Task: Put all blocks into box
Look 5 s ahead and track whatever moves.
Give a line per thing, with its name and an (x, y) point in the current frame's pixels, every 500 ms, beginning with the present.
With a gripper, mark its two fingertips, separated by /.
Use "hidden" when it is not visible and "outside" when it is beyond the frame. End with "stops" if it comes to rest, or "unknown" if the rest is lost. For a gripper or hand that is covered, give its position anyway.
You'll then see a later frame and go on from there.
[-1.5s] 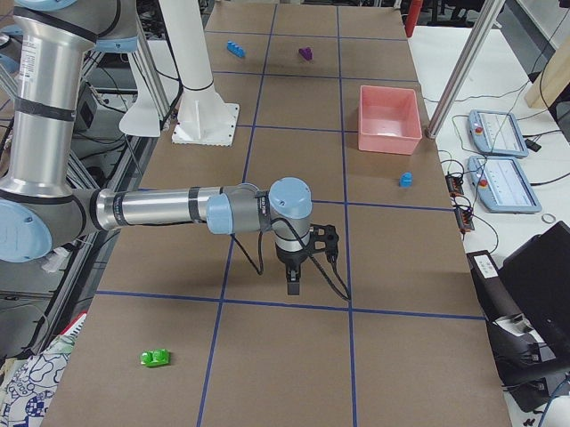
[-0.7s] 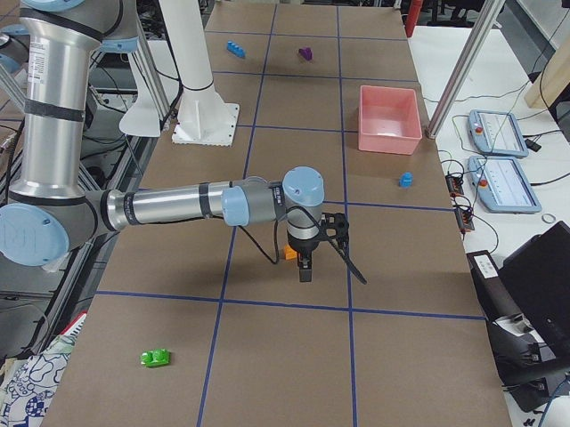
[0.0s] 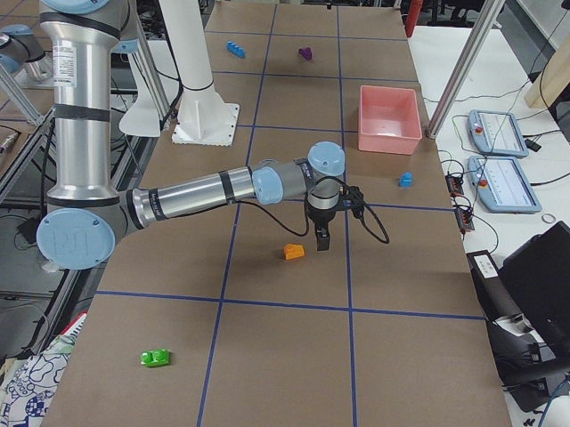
purple block: (305, 53) (305, 53) (305, 53) (305, 53) (305, 54) (305, 54) (305, 54) (318, 55) (333, 56) (360, 67) (371, 84)
robot's left gripper: (336, 2)/(329, 9) (332, 27)/(323, 33) (324, 40)/(313, 47) (315, 46)/(303, 51) (312, 48)/(302, 53) (310, 51)/(303, 54) (308, 52)/(304, 54) (314, 52)/(311, 54) (338, 54)/(337, 57) (363, 63)/(364, 66) (382, 80)/(384, 84)
robot's right gripper: (316, 224)/(320, 250) (318, 220)/(323, 245) (318, 219)/(323, 244) (318, 220)/(323, 245) (318, 220)/(323, 245) (318, 220)/(322, 245) (318, 219)/(322, 244) (325, 211)/(331, 236) (345, 196)/(354, 219) (365, 184)/(375, 206) (378, 178)/(389, 199)

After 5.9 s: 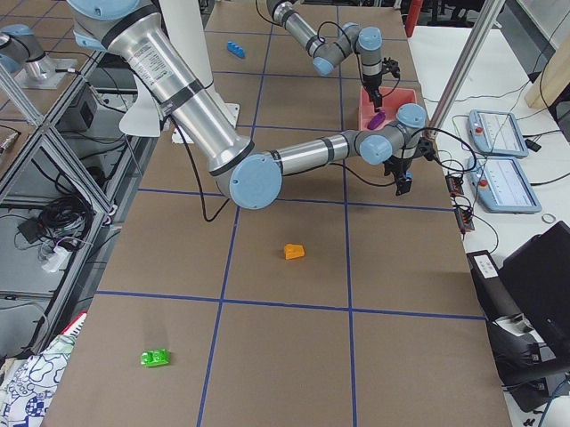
small blue block: (405, 180) (405, 180) (405, 180) (405, 180) (405, 180) (407, 173) (409, 161) (409, 147) (399, 123) (388, 115) (376, 125)
robot's left gripper: (373, 103)/(377, 111) (376, 91)/(380, 102) (374, 72)/(375, 79) (368, 58)/(367, 64) (367, 56)/(365, 63) (367, 57)/(365, 63) (365, 55)/(363, 61) (357, 36)/(353, 41) (340, 24)/(333, 29) (320, 17)/(313, 22) (306, 12)/(299, 17)
robot's right gripper: (387, 176)/(398, 194) (392, 170)/(403, 188) (396, 168)/(403, 184) (396, 173)/(400, 188) (400, 176)/(404, 188) (403, 175)/(406, 184) (407, 172)/(409, 177) (407, 143)/(410, 148) (401, 115)/(402, 121) (384, 106)/(384, 111) (376, 110)/(376, 117)

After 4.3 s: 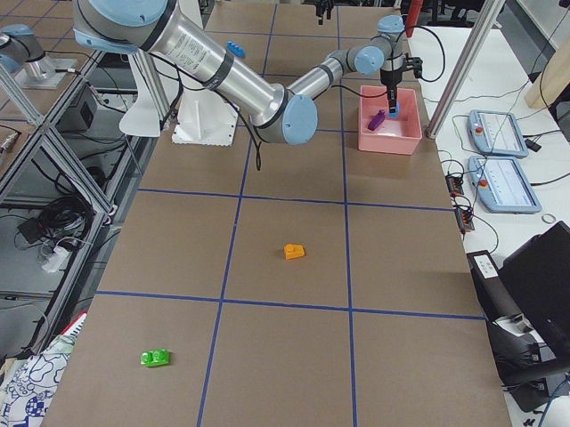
small blue block: (394, 110) (381, 120) (369, 131) stops
robot's left gripper: (329, 21)/(322, 26) (313, 14)/(305, 19) (299, 9)/(291, 14) (283, 4)/(275, 9) (274, 6)/(264, 10) (272, 19)/(262, 24) (257, 38)/(247, 45) (244, 42)/(234, 49) (239, 48)/(229, 55) stops
robot's right gripper: (392, 108)/(393, 113) (379, 110)/(378, 115) (378, 105)/(377, 116) (375, 89)/(375, 102) (348, 101)/(348, 116) (317, 126)/(319, 142) (291, 143)/(290, 161) (280, 148)/(278, 167) stops

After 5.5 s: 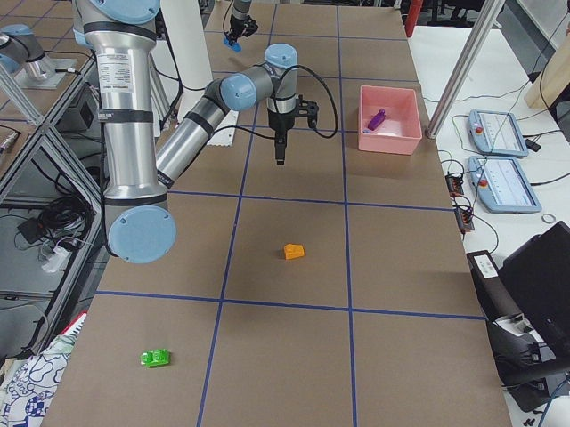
long blue block: (232, 44) (251, 46) (280, 47) (315, 47) (361, 50) (380, 66) (395, 84) (390, 96) (385, 109) stops
robot's left gripper: (235, 44)/(231, 47) (250, 45)/(248, 47) (279, 48)/(277, 50) (317, 46)/(316, 48) (362, 47)/(363, 49) (392, 60)/(394, 63) (396, 80)/(398, 84) (392, 84)/(396, 91) (380, 74)/(383, 85) (372, 72)/(375, 81) (372, 72)/(374, 82)
robot's right gripper: (282, 145)/(281, 164) (290, 144)/(291, 163) (306, 155)/(311, 174) (331, 164)/(339, 185) (347, 183)/(355, 204) (342, 195)/(351, 218) (331, 209)/(338, 233) (328, 209)/(333, 233) (316, 216)/(320, 239) (299, 233)/(303, 256) (294, 239)/(298, 261)

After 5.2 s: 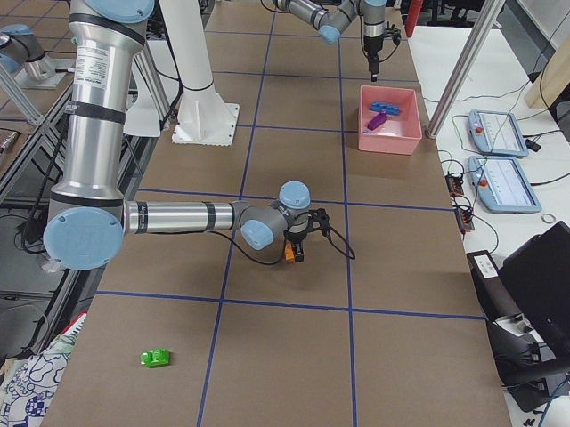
orange block: (294, 254) (312, 227) (330, 201) (348, 174) (366, 145) (380, 125) (389, 112) (382, 129) hidden hidden hidden
robot's left gripper: (372, 72)/(374, 82) (372, 72)/(374, 81) (366, 67)/(368, 76) (354, 55)/(352, 64) (346, 50)/(342, 59) (346, 50)/(342, 59) (346, 50)/(342, 59) (345, 50)/(341, 59) (345, 50)/(341, 59) (340, 46)/(335, 55) (337, 31)/(334, 40)
robot's right gripper: (294, 240)/(298, 259) (295, 243)/(297, 251) (318, 215)/(319, 223) (349, 168)/(351, 175) (381, 126)/(382, 132) (393, 110)/(393, 115) (391, 105)/(391, 111) (386, 103)/(386, 111) (386, 96)/(386, 111) (380, 90)/(380, 105) (355, 120)/(358, 138)

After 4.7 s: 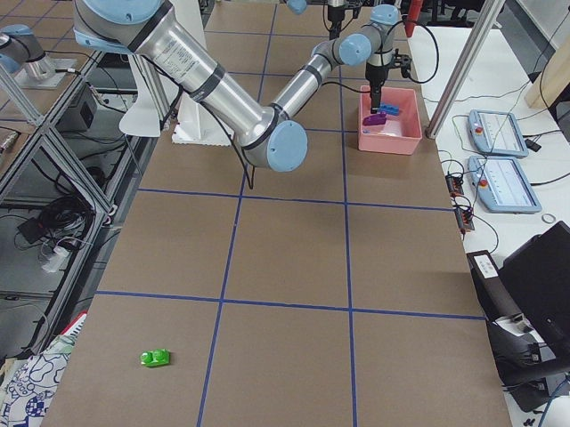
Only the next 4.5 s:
robot's left gripper: (337, 43)/(334, 52) (338, 24)/(333, 33) (328, 5)/(325, 14) outside/(321, 6) outside/(320, 6) outside/(315, 5) outside/(314, 4) stops
robot's right gripper: (373, 98)/(374, 113) (347, 132)/(350, 151) (318, 170)/(323, 191) (280, 214)/(287, 240) (229, 262)/(234, 291) (180, 312)/(181, 344) (146, 337)/(143, 370) (161, 339)/(160, 372) (160, 344)/(159, 370) (160, 352)/(159, 364)

